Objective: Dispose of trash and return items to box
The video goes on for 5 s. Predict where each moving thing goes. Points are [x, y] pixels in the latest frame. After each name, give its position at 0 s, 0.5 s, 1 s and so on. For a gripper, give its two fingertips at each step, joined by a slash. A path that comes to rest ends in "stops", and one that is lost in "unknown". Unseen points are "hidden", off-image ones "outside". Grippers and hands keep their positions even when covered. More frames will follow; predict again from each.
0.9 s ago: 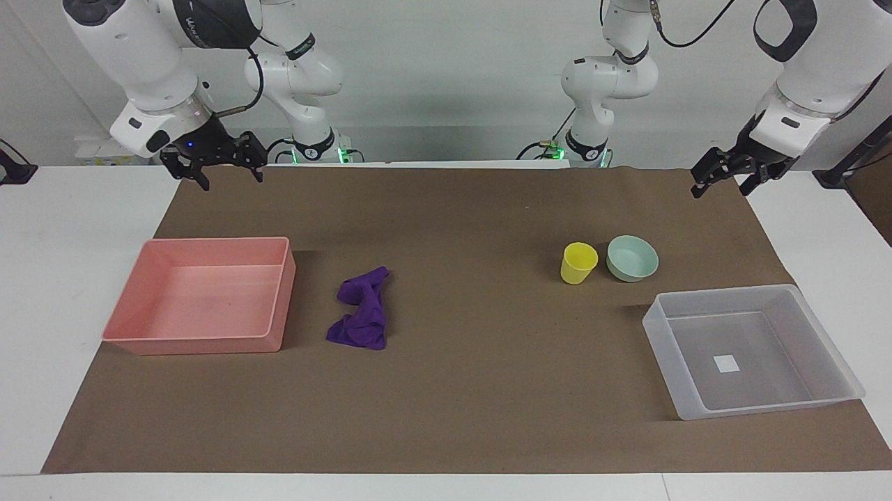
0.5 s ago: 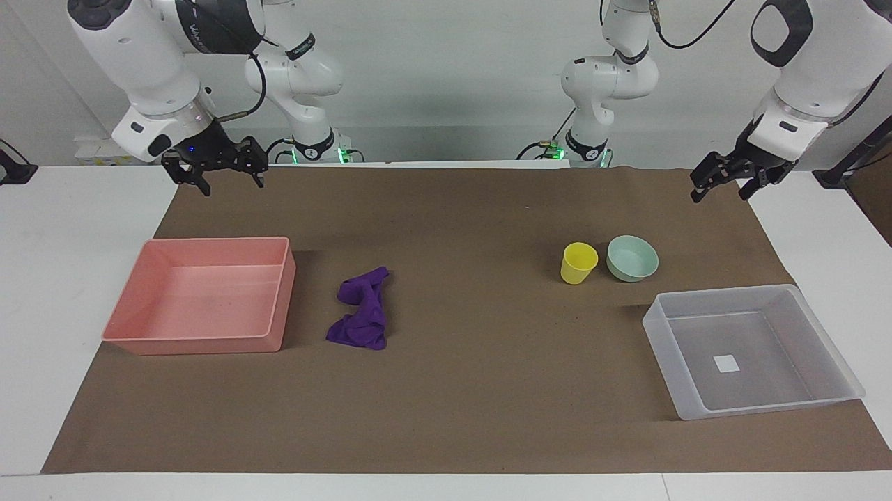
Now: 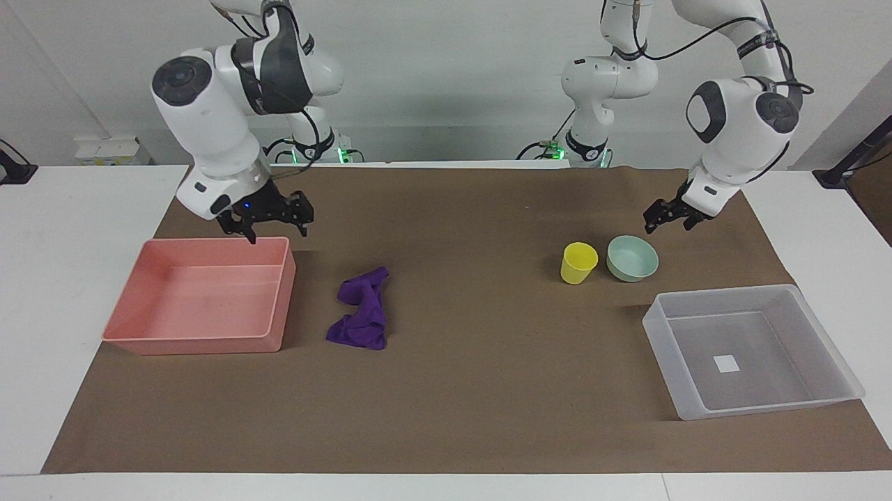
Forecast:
purple cloth: [361, 310] [361, 310] [361, 310] [359, 310] [349, 309] [290, 274] [222, 269] [232, 291] [238, 299] stops
pale green bowl: [631, 257] [629, 259] [650, 256] [708, 281] [712, 349] stops
yellow cup: [578, 263] [578, 263] [578, 263] [578, 263] [578, 263] [578, 263] [578, 263] [579, 263] [596, 269] [699, 286] [731, 332]
robot's left gripper: [650, 232]/[685, 228] [634, 261]/[647, 258] [667, 245]/[668, 245] [738, 285]/[739, 284] [729, 346]/[731, 345] [717, 297]/[745, 288] [608, 257]/[642, 248] [582, 259]/[604, 253] [610, 263]/[611, 263] [722, 273]/[723, 272] [747, 320]/[748, 319]
robot's right gripper: [257, 241]/[304, 234] [333, 292]/[374, 287] [355, 311]/[392, 305] [366, 313]/[373, 312] [353, 298]/[356, 298] [295, 258]/[299, 258] [226, 256]/[230, 256] [235, 281]/[238, 280] [225, 281]/[252, 278] [218, 253]/[263, 248] [200, 212]/[249, 208]

